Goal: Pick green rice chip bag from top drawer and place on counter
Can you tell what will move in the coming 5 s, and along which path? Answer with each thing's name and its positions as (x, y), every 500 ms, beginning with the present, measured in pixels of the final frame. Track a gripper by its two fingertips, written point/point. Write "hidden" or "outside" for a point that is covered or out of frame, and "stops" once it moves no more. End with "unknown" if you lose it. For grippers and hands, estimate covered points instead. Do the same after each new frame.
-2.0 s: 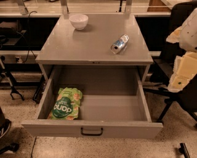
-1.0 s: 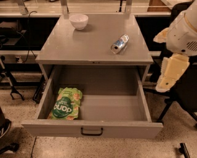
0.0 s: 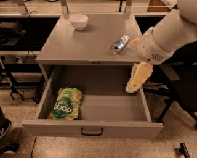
robot gripper: (129, 90)/(129, 46) (119, 93)/(121, 53) (98, 95)/(102, 60) (97, 96)/(102, 63) (94, 101)/(99, 69) (86, 105)/(93, 74) (83, 106)/(91, 75) (80, 107)/(89, 77) (73, 108)/(82, 80) (67, 110)/(75, 82) (64, 110)/(73, 83)

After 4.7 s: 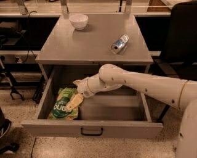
robot gripper: (66, 110)/(74, 82) (63, 110)/(72, 84) (61, 111)/(70, 86) (60, 112)/(69, 89) (60, 111)/(68, 90) stops

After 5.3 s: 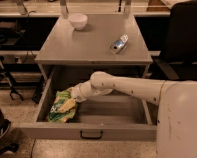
green rice chip bag: (62, 107) (62, 107) (62, 106) (62, 106) (62, 106) (62, 106) (62, 106) (61, 106) (60, 107) (56, 106) (51, 91)
robot gripper: (59, 111)/(66, 90) (57, 108)/(64, 86) (57, 105)/(61, 84) (56, 102)/(60, 87) (58, 105)/(64, 82) (59, 106)/(64, 84) (60, 106)/(65, 85) (59, 103)/(62, 89) (59, 101)/(61, 89) (57, 98)/(58, 87) (50, 81)/(52, 70)

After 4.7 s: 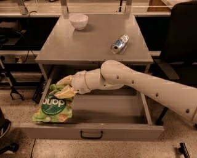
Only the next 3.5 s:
green rice chip bag: (54, 105) (50, 84) (48, 73) (51, 63) (58, 44) (60, 35) (62, 25) (61, 25)
robot gripper: (55, 96)/(57, 85) (48, 74)/(49, 63) (46, 63)/(48, 52) (49, 53)/(51, 42) (56, 35)/(58, 24) (59, 25)/(62, 15) (62, 16)/(65, 7) (61, 16)/(64, 6)

